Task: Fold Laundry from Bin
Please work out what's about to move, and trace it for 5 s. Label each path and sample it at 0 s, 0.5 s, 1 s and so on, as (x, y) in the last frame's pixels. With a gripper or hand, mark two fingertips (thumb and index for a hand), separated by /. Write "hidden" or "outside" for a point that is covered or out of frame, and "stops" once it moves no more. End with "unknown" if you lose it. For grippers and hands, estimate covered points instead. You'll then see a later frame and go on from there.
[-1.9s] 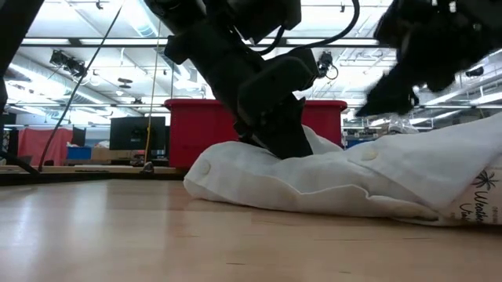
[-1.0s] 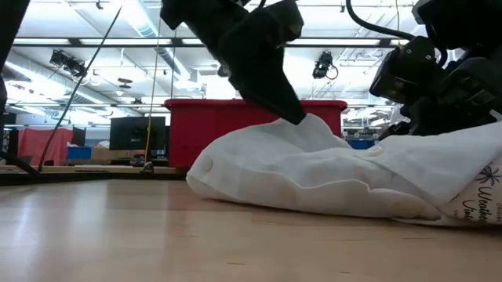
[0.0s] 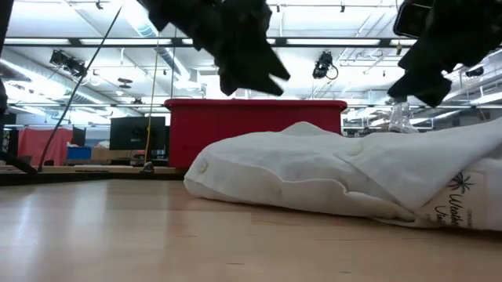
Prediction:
white button-up shirt: (367, 174) (367, 174) (373, 173) (375, 173) (375, 173) (350, 175) (195, 175) (102, 174) (102, 174) (80, 168) (58, 163)
robot's left gripper: (282, 91)/(289, 76) (326, 129)/(336, 115) (338, 160)/(344, 162) (324, 95)/(335, 87) (285, 59)/(288, 54) (199, 21)/(202, 12) outside outside outside outside outside
robot's right gripper: (400, 68)/(391, 95) (400, 64)/(396, 88) (386, 13)/(382, 35) (427, 78)/(419, 88) (418, 166)/(410, 167) (402, 190)/(388, 191) (238, 163)/(243, 174) (270, 182)/(267, 184) (229, 169)/(232, 171) (155, 168)/(163, 173) (187, 108)/(191, 117)

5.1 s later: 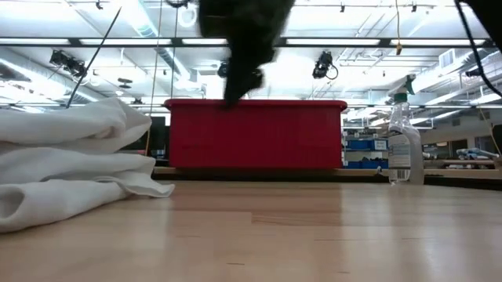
white button-up shirt: (53, 161) (48, 161) (43, 161) (38, 161) stops
robot's left gripper: outside (194, 64)/(194, 51) (160, 168)/(153, 164) (77, 202)/(60, 203) (136, 119)/(128, 108) (166, 47)/(163, 31) (215, 51)/(217, 39) (229, 71)/(233, 63) (232, 82)/(236, 77) (243, 97)/(248, 94) (227, 132)/(239, 130)
robot's right gripper: (229, 98)/(231, 107) (328, 67)/(329, 76) (348, 61)/(349, 72) (345, 59)/(346, 70) (334, 56)/(337, 68) (294, 3)/(298, 22) (277, 10)/(283, 26) (272, 44)/(276, 54) (258, 48)/(263, 55) (263, 57)/(268, 64) (257, 53)/(263, 61)

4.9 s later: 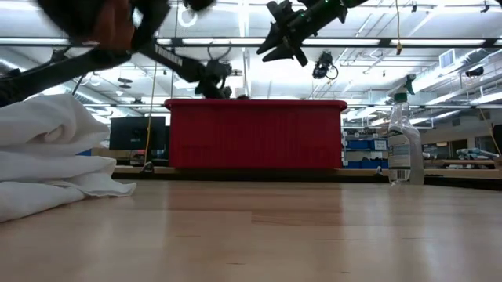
white button-up shirt: (38, 157) (32, 167) (30, 161) (30, 155) stops
black shirt: hidden hidden hidden (235, 121) (239, 91) (252, 65) (266, 101) (280, 130) (284, 138) (281, 148) (278, 154)
human hand on the left: (122, 49)/(98, 39) (109, 100)/(76, 102) (106, 90)/(73, 93) outside outside outside outside outside outside outside outside
robot's left gripper: (233, 123)/(243, 120) (211, 164)/(223, 163) (218, 164)/(219, 164) (229, 111)/(230, 111) (236, 21)/(237, 20) outside (270, 19)/(269, 17) (298, 75)/(298, 72) outside (270, 38)/(274, 25) (290, 61)/(292, 41)
robot's right gripper: (257, 53)/(262, 60) (259, 56)/(265, 63) (260, 57)/(266, 64) (260, 56)/(266, 63) (264, 56)/(269, 63) (312, 14)/(317, 22) outside/(316, 1) outside outside outside (357, 63)/(362, 73)

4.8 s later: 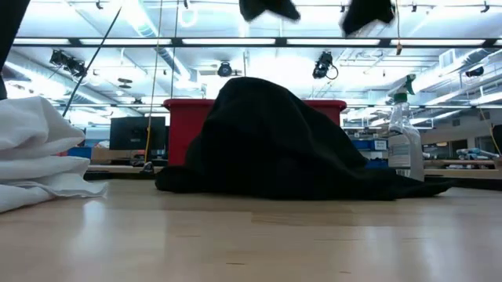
black shirt: (278, 154) (278, 154) (278, 154) (278, 155) (281, 136) (250, 114) (246, 110) (256, 118) (269, 126) (280, 132) (280, 131)
robot's left gripper: (297, 21)/outside (278, 94)/(272, 91) (273, 97)/(266, 106) (272, 138)/(267, 146) (249, 59)/(249, 59) outside outside outside (213, 44)/(217, 24) (194, 109)/(203, 103) (193, 143)/(203, 141)
robot's right gripper: (344, 33)/(346, 42) (350, 65)/(356, 77) (343, 61)/(349, 73) (338, 53)/(344, 67) (368, 16)/(364, 33) (341, 18)/(336, 36) outside/(300, 6) (290, 16)/(290, 18) (321, 47)/(322, 47) stops

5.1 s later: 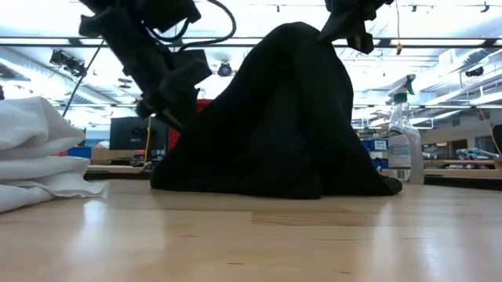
black shirt: (281, 131) (294, 78) (268, 80) (318, 78) (278, 114) (306, 94) (314, 122) (316, 163) (314, 192) stops
robot's left gripper: (199, 139)/(205, 138) outside outside outside outside outside (199, 63)/(199, 63) (200, 60)/(195, 42) (191, 92)/(190, 75) (208, 144)/(215, 137) (188, 185)/(193, 182)
robot's right gripper: (319, 42)/(319, 43) outside outside outside outside (382, 22)/(382, 23) (430, 66)/(430, 67) outside/(498, 84) (404, 49)/(398, 70) (347, 81)/(355, 94) (338, 72)/(346, 86)

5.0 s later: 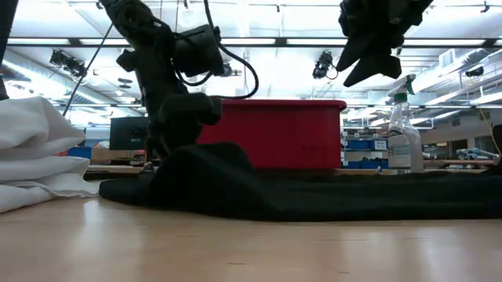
black shirt: (314, 192) (298, 187) (282, 186) (282, 186) (282, 186) (282, 186) (282, 186) (282, 186) (278, 185) (273, 185) (271, 185)
robot's left gripper: (188, 185)/(193, 182) (144, 111)/(144, 111) (80, 132)/(82, 131) (118, 101)/(134, 91) (137, 146)/(148, 146) (122, 180)/(135, 174) (109, 187)/(122, 184) (125, 177)/(125, 176) (67, 126)/(67, 126) (6, 132)/(6, 132) (58, 116)/(71, 113)
robot's right gripper: (338, 72)/(346, 86) (342, 64)/(348, 81) (339, 57)/(343, 75) (339, 51)/(344, 72) (315, 43)/(321, 63) (313, 44)/(321, 63) (311, 45)/(319, 64) (311, 44)/(318, 63) (315, 34)/(321, 54) (319, 36)/(325, 56) (334, 53)/(341, 72)

